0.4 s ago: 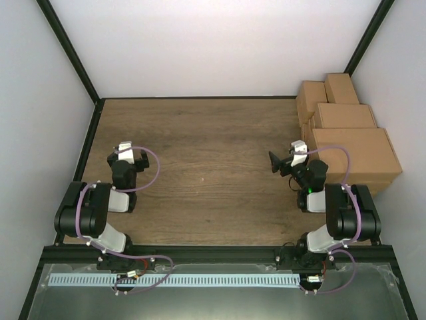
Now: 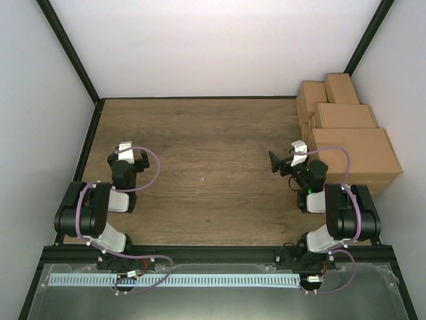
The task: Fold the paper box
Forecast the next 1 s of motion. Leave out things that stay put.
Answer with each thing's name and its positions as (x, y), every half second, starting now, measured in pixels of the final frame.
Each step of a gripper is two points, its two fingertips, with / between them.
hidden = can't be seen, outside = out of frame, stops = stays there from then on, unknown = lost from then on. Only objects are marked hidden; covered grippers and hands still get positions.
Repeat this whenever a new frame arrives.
robot's right gripper: (270, 152)/(291, 144) (276, 148)/(300, 145) (276, 147)/(300, 144)

